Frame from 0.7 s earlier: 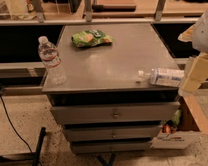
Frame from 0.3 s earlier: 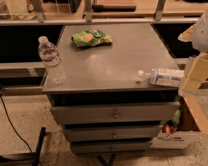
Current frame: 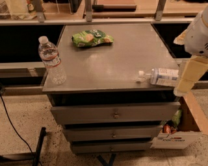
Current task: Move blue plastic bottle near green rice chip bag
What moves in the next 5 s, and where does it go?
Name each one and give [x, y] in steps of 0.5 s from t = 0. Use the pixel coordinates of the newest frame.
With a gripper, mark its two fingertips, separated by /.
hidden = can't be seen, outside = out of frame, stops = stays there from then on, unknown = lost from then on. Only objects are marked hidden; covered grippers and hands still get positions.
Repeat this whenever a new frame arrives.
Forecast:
blue plastic bottle: [168, 77] [168, 77] [168, 77] [168, 77] [168, 76] [167, 72] [167, 68] [164, 64] [159, 60] [151, 55] [137, 48]
robot gripper: [178, 94]/[175, 42] [167, 92]/[165, 46] [161, 90]/[160, 52] [158, 88]/[158, 59] [157, 87]/[157, 66] [157, 82]/[157, 62] [156, 78]/[156, 57] [155, 73]/[154, 53] [150, 68]/[150, 48] [143, 62]/[142, 43] [130, 57]/[128, 37]

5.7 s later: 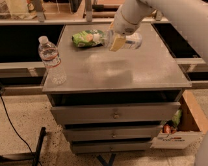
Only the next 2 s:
blue plastic bottle: [119, 40] [111, 38] [104, 39] [101, 39] [99, 39]
robot gripper: [112, 50]/[109, 30] [106, 48]/[103, 29] [100, 48]/[96, 30] [96, 48]/[92, 30] [94, 49]/[91, 30]

